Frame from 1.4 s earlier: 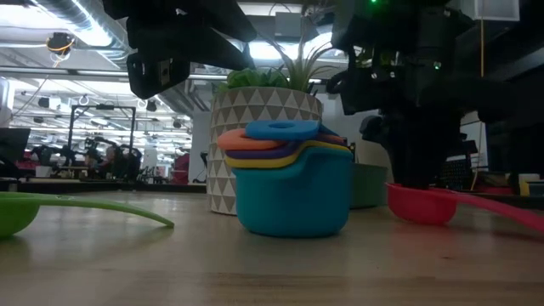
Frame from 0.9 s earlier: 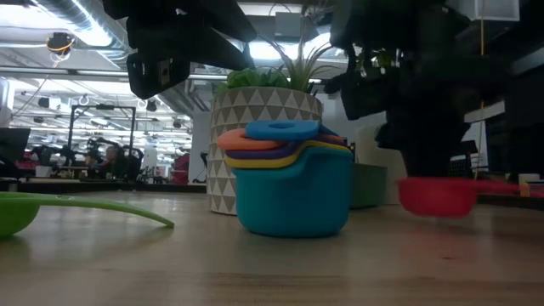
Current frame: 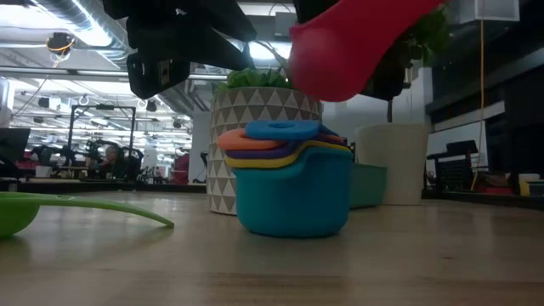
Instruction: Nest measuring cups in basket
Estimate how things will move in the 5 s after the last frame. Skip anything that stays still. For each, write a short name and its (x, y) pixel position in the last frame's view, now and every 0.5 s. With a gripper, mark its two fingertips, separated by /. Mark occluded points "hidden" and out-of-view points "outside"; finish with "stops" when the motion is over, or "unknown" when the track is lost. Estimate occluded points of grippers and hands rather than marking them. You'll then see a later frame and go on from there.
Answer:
red measuring cup: (355, 41) (344, 72) (333, 103) (321, 134) (321, 134) (321, 134) (321, 134) (321, 134) (321, 134) (321, 134) (327, 133)
green measuring cup: (30, 212) (30, 212) (30, 212) (30, 212) (30, 212) (30, 212) (30, 212) (30, 212) (30, 212) (32, 212) (51, 194)
left gripper: (250, 66)/(256, 35) (251, 66)/(256, 34) (252, 66)/(257, 33) (253, 65)/(258, 32) (227, 50)/(235, 22) (194, 27)/(207, 4) outside outside (0, 165)/(0, 148) (0, 196)/(1, 182) (8, 189)/(16, 181)
right gripper: (314, 47)/(332, 44) (309, 69)/(327, 68) (304, 92)/(322, 91) (299, 115)/(318, 115) (369, 91)/(386, 84) (421, 125)/(437, 118) (413, 163)/(431, 162) (417, 176)/(435, 178) (416, 176)/(433, 175) (415, 175)/(432, 173) (421, 178)/(438, 176)

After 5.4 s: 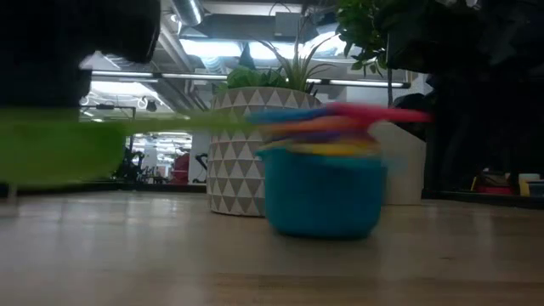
green measuring cup: (75, 143) (174, 79) (273, 15) hidden hidden (342, 4) (340, 22) (363, 84) (379, 120) stops
large teal measuring cup: (324, 191) (333, 191) (342, 190) stops
yellow measuring cup: (325, 172) (336, 171) (348, 170) stops
purple measuring cup: (323, 160) (337, 160) (350, 160) stops
orange measuring cup: (318, 147) (335, 148) (352, 149) stops
blue measuring cup: (309, 133) (332, 137) (354, 140) (359, 141) stops
left gripper: (34, 143)/(53, 138) (148, 79)/(164, 75) (262, 15)/(275, 13) (296, 1)/(308, 0) (309, 0)/(322, 0) (313, 5)/(325, 0) (311, 30)/(321, 19) (312, 65)/(323, 47) (315, 68)/(325, 42) (318, 52)/(323, 20) (313, 41)/(316, 10)
right gripper: (438, 189)/(457, 185) (445, 182)/(468, 178) (453, 176)/(478, 171) (464, 145)/(491, 141) (476, 110)/(505, 104) (480, 95)/(510, 89) stops

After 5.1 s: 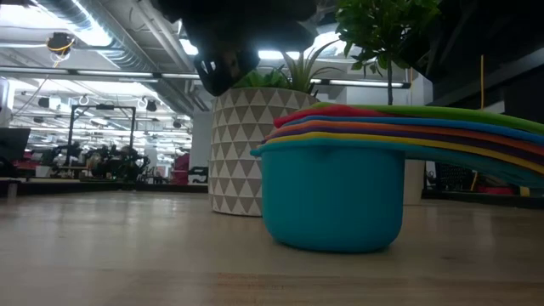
red measuring cup: (353, 130) (353, 130) (353, 130) (353, 130) (353, 130) (353, 130) (353, 130) (353, 130) (355, 130) (360, 130) (365, 131)
purple measuring cup: (353, 160) (353, 160) (353, 160) (353, 160) (353, 160) (353, 160) (353, 160) (353, 160) (355, 159) (360, 159) (364, 158)
orange measuring cup: (355, 150) (355, 150) (355, 150) (355, 150) (355, 150) (355, 150) (355, 150) (355, 150) (358, 149) (363, 148) (368, 148)
blue measuring cup: (359, 141) (359, 141) (359, 141) (359, 141) (359, 141) (359, 141) (359, 141) (359, 141) (362, 141) (367, 140) (371, 140)
left gripper: (313, 40)/(315, 9) (313, 38)/(315, 8) (313, 38)/(315, 8) (313, 38)/(315, 7) (315, 36)/(318, 4) (318, 35)/(320, 3) (320, 38)/(323, 7) (307, 23)/(308, 3) (304, 53)/(308, 35) (315, 120)/(326, 94) (327, 171)/(344, 137)
right gripper: (480, 95)/(510, 89) (480, 95)/(510, 89) (434, 76)/(489, 34) (427, 87)/(476, 9) (419, 128)/(471, 33) (412, 165)/(468, 57) (412, 181)/(471, 78) (411, 188)/(470, 86) (412, 188)/(470, 80) (414, 188)/(471, 71) (414, 187)/(468, 67)

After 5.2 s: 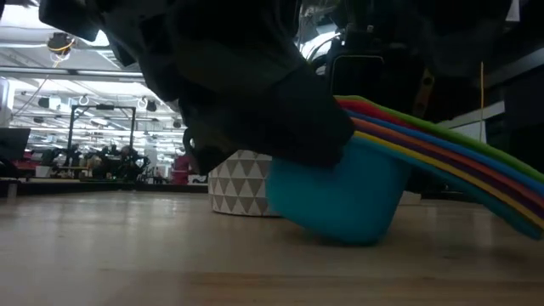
red measuring cup: (367, 132) (327, 132) (332, 130) (332, 130) (332, 130) (340, 129) (343, 134) (400, 76) (427, 31) hidden (382, 91)
green measuring cup: (388, 127) (342, 125) (348, 123) (348, 123) (348, 123) (357, 118) (360, 112) (408, 54) (429, 10) hidden (391, 81)
large teal measuring cup: (352, 185) (318, 190) (326, 190) (326, 190) (326, 190) (333, 190) (338, 188) (395, 120) (420, 52) (401, 50) (376, 112)
yellow measuring cup: (360, 167) (324, 171) (332, 169) (332, 169) (332, 169) (338, 169) (343, 171) (400, 105) (422, 37) (404, 39) (380, 104)
purple measuring cup: (365, 158) (326, 161) (334, 159) (334, 159) (334, 159) (341, 159) (344, 162) (401, 96) (423, 30) (405, 33) (382, 100)
orange measuring cup: (369, 149) (329, 150) (337, 149) (337, 149) (337, 149) (343, 149) (346, 152) (403, 88) (423, 24) (406, 28) (383, 97)
blue measuring cup: (373, 140) (332, 142) (339, 140) (339, 140) (339, 140) (346, 139) (348, 144) (403, 82) (429, 35) hidden (384, 94)
left gripper: (336, 163)/(352, 129) (318, 156)/(331, 108) (366, 36)/(353, 0) (356, 71)/(356, 29) (347, 105)/(359, 58) (348, 105)/(360, 58) (348, 105)/(360, 56) (342, 97)/(353, 48) (345, 95)/(356, 49) (351, 97)/(362, 55) (354, 100)/(366, 62)
right gripper: (412, 187)/(459, 72) (406, 184)/(425, 75) (410, 184)/(442, 72) (413, 199)/(459, 79) (416, 214)/(476, 85) (416, 212)/(472, 115) (416, 207)/(472, 122) (455, 149)/(510, 47) (462, 88)/(504, 8) (434, 82)/(463, 22) (414, 134)/(421, 78)

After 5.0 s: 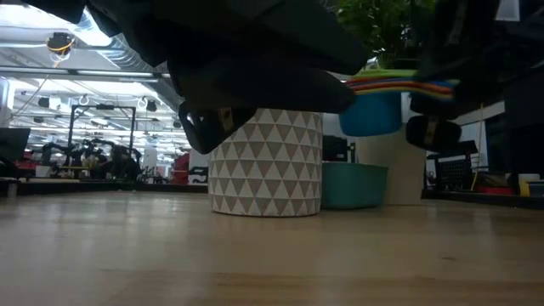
red measuring cup: (382, 91) (371, 111) (360, 129) (361, 145) (362, 150) (363, 151) (363, 151) (352, 147) (333, 160) stops
green measuring cup: (391, 81) (377, 99) (365, 116) (364, 131) (364, 135) (365, 136) (365, 136) (355, 135) (337, 152) stops
large teal measuring cup: (376, 112) (364, 131) (354, 149) (356, 166) (357, 171) (357, 171) (358, 172) (348, 168) (330, 179) stops
yellow measuring cup: (380, 104) (367, 124) (357, 142) (358, 159) (359, 164) (360, 165) (360, 165) (350, 161) (332, 172) stops
purple measuring cup: (382, 100) (369, 121) (358, 139) (359, 156) (360, 160) (361, 161) (361, 162) (351, 157) (333, 168) stops
orange measuring cup: (383, 97) (371, 117) (359, 135) (360, 152) (361, 157) (362, 158) (362, 158) (352, 154) (334, 165) stops
blue measuring cup: (384, 94) (371, 114) (360, 132) (361, 148) (362, 153) (363, 153) (363, 154) (352, 150) (335, 163) stops
right gripper: (414, 134)/(421, 78) (405, 144)/(384, 107) (394, 160)/(370, 128) (397, 172)/(371, 143) (398, 175)/(372, 148) (399, 176)/(373, 148) (400, 176)/(373, 149) (388, 163)/(374, 134) (376, 155)/(377, 131) (387, 163)/(391, 139) (401, 169)/(407, 143)

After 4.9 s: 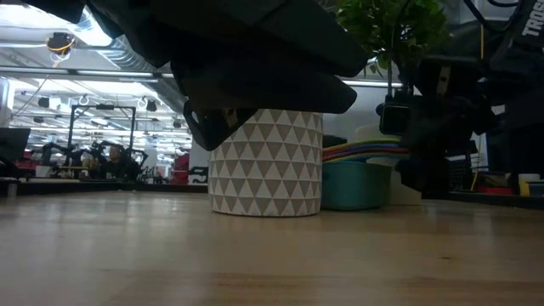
left gripper: (355, 99)/(366, 64) (355, 99)/(366, 64) (355, 99)/(366, 64) (366, 103)/(374, 71) outside outside outside outside (113, 22)/(121, 2) (109, 57)/(122, 20) (116, 83)/(133, 47)
right gripper: (397, 168)/(401, 143) (415, 171)/(432, 142) (433, 173)/(464, 141) (432, 112)/(442, 47) (428, 70)/(442, 16) (427, 53)/(442, 4) (427, 53)/(442, 4) (427, 53)/(442, 4) (425, 53)/(441, 4) (415, 57)/(430, 11) (405, 41)/(421, 0)

